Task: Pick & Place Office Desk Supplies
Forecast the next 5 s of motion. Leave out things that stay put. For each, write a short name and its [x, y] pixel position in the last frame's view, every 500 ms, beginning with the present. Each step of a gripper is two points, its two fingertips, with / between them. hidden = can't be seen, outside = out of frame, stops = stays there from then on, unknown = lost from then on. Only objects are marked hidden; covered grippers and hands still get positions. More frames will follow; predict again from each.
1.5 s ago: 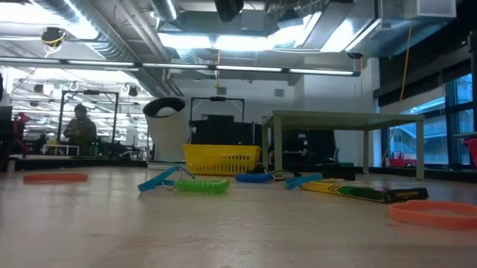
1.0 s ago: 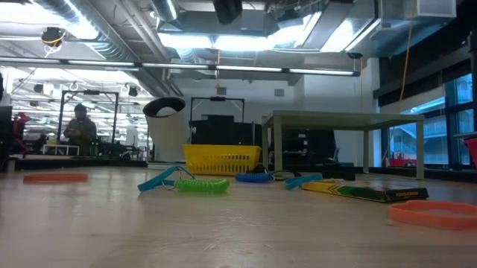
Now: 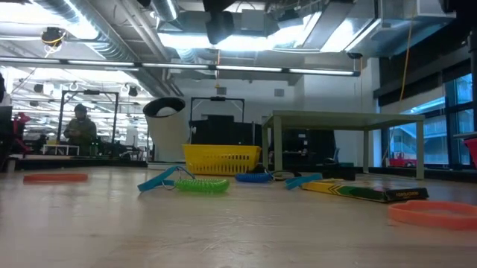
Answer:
light blue silicone wristband: [304, 180] [304, 180] [304, 180] [304, 180] [304, 180] [304, 180] [303, 181] [301, 179] [310, 156] [361, 98] hidden
yellow and green crayon box: [364, 191] [364, 191] [364, 191] [364, 191] [364, 191] [364, 191] [359, 190] [353, 190] [347, 188] stops
robot's left gripper: outside outside [245, 1]/outside outside outside outside outside outside outside outside outside
robot's right gripper: outside outside outside outside [356, 122]/[344, 123] [327, 154]/[308, 150] [323, 177]/[309, 173] [310, 181]/[309, 181] [309, 155]/[309, 155] [390, 59]/[390, 59] outside

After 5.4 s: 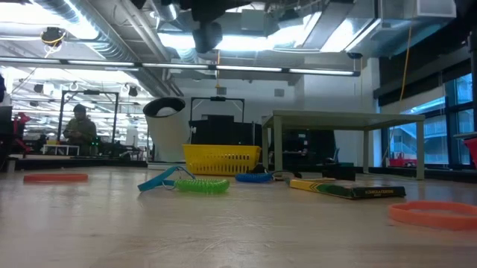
robot's left gripper: [250, 8]/outside [278, 40]/[279, 32] [292, 94]/[294, 86] [275, 126]/[280, 113] [267, 120]/[272, 110] [261, 120]/[266, 109] [262, 118]/[266, 106] [260, 118]/[265, 107] [257, 119]/[262, 107] [248, 64]/[251, 47] [212, 11]/outside
robot's right gripper: outside outside outside outside outside outside outside outside outside outside [331, 72]/[331, 77]

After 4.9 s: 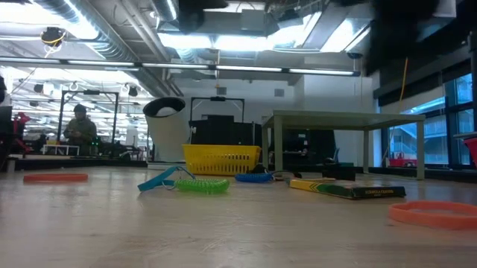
black wristband: [338, 175] [338, 175] [338, 175] [338, 175] [340, 175] [336, 174] [356, 177] [364, 178] [367, 175] [373, 170] [377, 167]
robot's left gripper: [224, 11]/outside [176, 12]/outside [152, 28]/[154, 14] [149, 23]/[151, 8] stops
robot's right gripper: [364, 72]/[364, 77] [311, 113]/[308, 117] [318, 158]/[317, 158] [332, 161]/[330, 161] [342, 180]/[340, 178] [339, 188]/[339, 188] [357, 144]/[357, 144] [363, 148]/[362, 150] [359, 174]/[360, 174] [364, 187]/[365, 187] [384, 142]/[384, 142]

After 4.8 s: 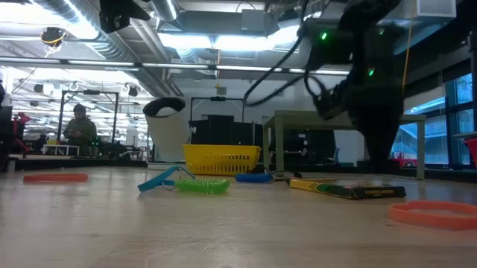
green coil keychain bracelet: [201, 185] [201, 185] [201, 185] [201, 185] [201, 185] [201, 185] [201, 185] [201, 186] [202, 181] [213, 145] [148, 69]
robot's left gripper: [149, 21]/[150, 6] [150, 22]/[151, 7] [152, 23]/[153, 7] [176, 27]/[176, 9] [193, 42]/[189, 25] [210, 74]/[199, 64] [216, 152]/[202, 151] [214, 188]/[204, 193] [227, 162]/[226, 162] [240, 126]/[240, 126] [159, 46]/[159, 46]
robot's right gripper: [377, 171]/[377, 171] [430, 86]/[430, 86] outside outside outside outside outside outside outside outside outside

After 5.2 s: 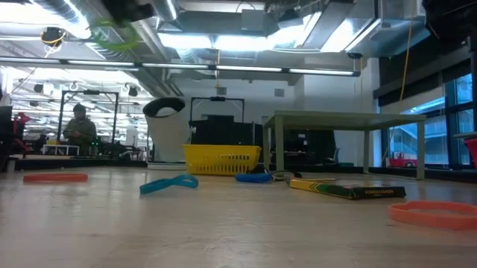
robot's left gripper: [126, 30]/[125, 29] outside outside outside outside [74, 114]/[67, 109] [86, 156]/[78, 158] [63, 184]/[57, 185] [48, 193]/[47, 193] [79, 146]/[79, 145] [74, 140]/[74, 140]
robot's right gripper: outside [379, 57]/[391, 84] [294, 32]/[306, 61] [294, 33]/[305, 61] [293, 34]/[304, 62] [288, 37]/[299, 63] [288, 37]/[300, 63] [289, 37]/[300, 63] [289, 37]/[300, 63] [271, 3]/[281, 34] outside/[262, 17]

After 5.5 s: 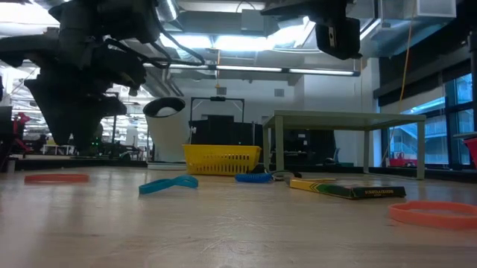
orange silicone wristband: [57, 178] [57, 178] [57, 178] [63, 178] [104, 126] [154, 57] [195, 9] [211, 0] hidden hidden hidden
robot's left gripper: [82, 148]/[65, 143] [87, 165]/[64, 163] [76, 188]/[50, 193] [57, 205]/[56, 205] [74, 161]/[74, 161] [178, 41]/[178, 41] outside outside outside outside outside
robot's right gripper: outside/[261, 15] outside/[261, 15] outside/[261, 14] outside/[261, 13] outside/[259, 10] outside outside outside outside outside outside

